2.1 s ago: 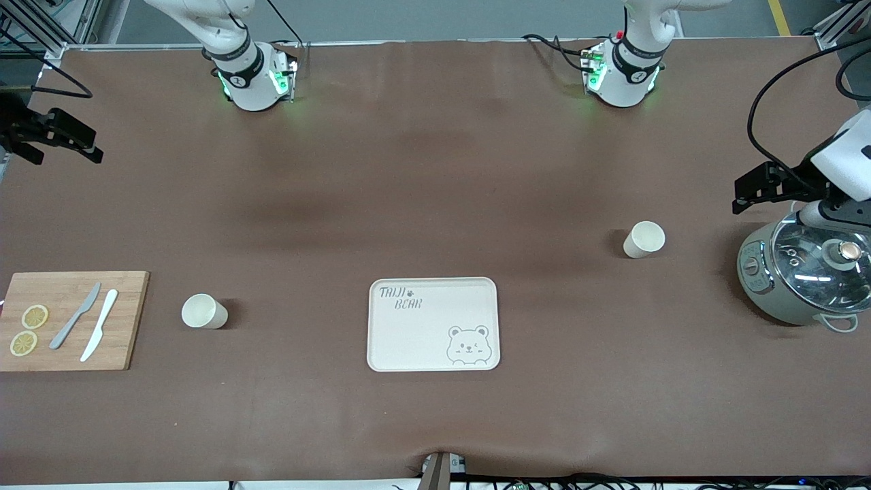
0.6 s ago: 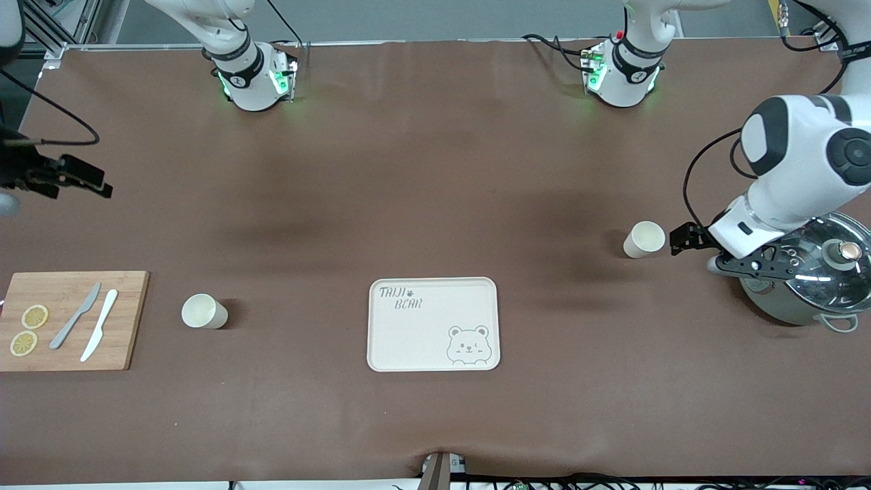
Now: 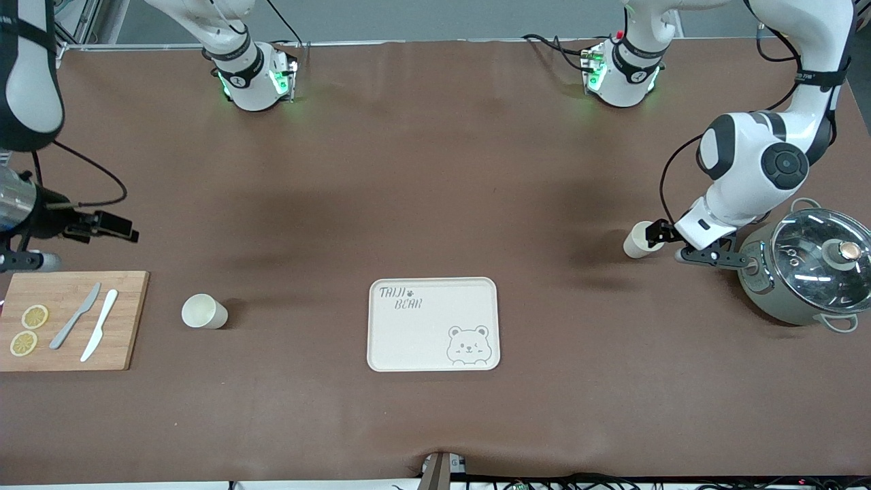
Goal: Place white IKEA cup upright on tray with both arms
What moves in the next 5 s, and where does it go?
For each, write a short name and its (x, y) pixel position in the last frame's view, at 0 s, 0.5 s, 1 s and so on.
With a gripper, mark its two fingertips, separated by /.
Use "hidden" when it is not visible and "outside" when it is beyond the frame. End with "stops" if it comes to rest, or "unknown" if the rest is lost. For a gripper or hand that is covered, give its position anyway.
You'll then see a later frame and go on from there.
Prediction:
white cup: (644, 240) (644, 240) (644, 240) (644, 240) (644, 240) (646, 243) (627, 259) (575, 283) (516, 298) (474, 296) (463, 296)
robot's left gripper: (651, 245)/(689, 250) (652, 247)/(690, 250) (646, 242)/(683, 245) (645, 240)/(681, 244) (643, 240)/(677, 243) (652, 245)/(660, 245) (638, 264)/(640, 264) (586, 287)/(588, 286) (524, 296)/(526, 295) (477, 291)/(479, 290) (472, 298)/(473, 297)
robot's right gripper: (92, 239)/(136, 238) (117, 289)/(159, 287) (131, 305)/(171, 301) (147, 314)/(185, 310) (151, 318)/(189, 314) (160, 316)/(195, 313) (161, 315)/(196, 314) (164, 316)/(198, 314) (171, 316)/(196, 315) (182, 316)/(189, 316) (187, 318)/(188, 317)

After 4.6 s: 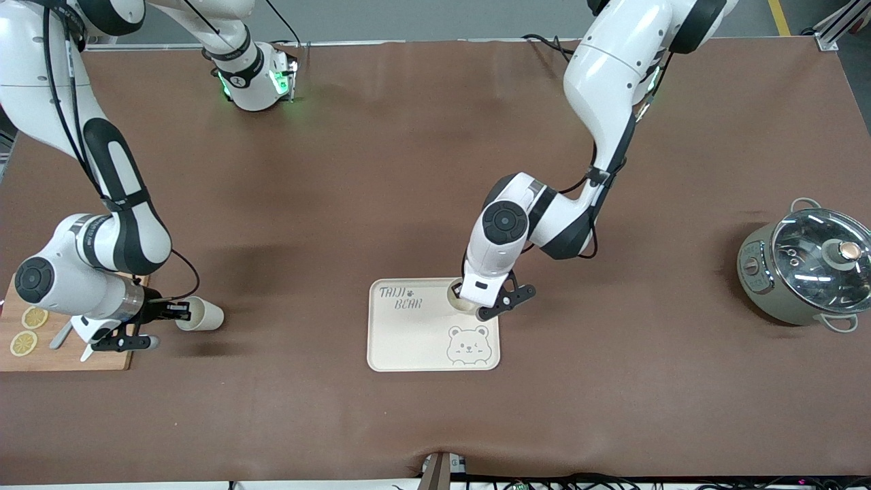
white cup: (200, 314) (212, 309) (224, 303) (236, 298) (281, 298) (325, 297) (369, 297) (380, 305) (387, 305) stops
robot's left gripper: (474, 293)/(475, 292) (472, 298)/(474, 297) (462, 304)/(478, 296) (489, 298)/(526, 280) (626, 315)/(671, 303) (704, 335)/(749, 335) (750, 277)/(800, 279) (726, 209)/(780, 213) (754, 197)/(812, 199) (763, 184)/(824, 187) (759, 187)/(818, 189)
robot's right gripper: (184, 317)/(188, 316) (187, 318)/(188, 317) (192, 313)/(194, 313) (221, 297)/(223, 297) (291, 283)/(293, 284) (333, 286)/(334, 286) (358, 293)/(359, 294) (368, 303)/(370, 304) (376, 303)/(377, 304) (378, 305)/(379, 305) (373, 303)/(385, 308)

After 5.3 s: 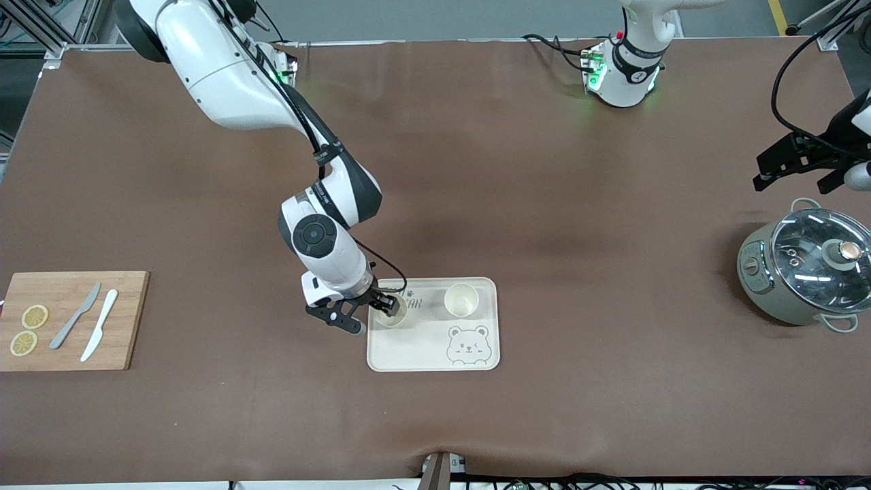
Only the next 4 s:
robot's right gripper: (365, 302)/(390, 312) (324, 281)/(363, 295) (162, 247)/(214, 248) (117, 244)/(171, 243) (95, 243)/(150, 244) (51, 244)/(108, 235) (25, 235)/(85, 227) (10, 232)/(70, 226) outside/(54, 223)

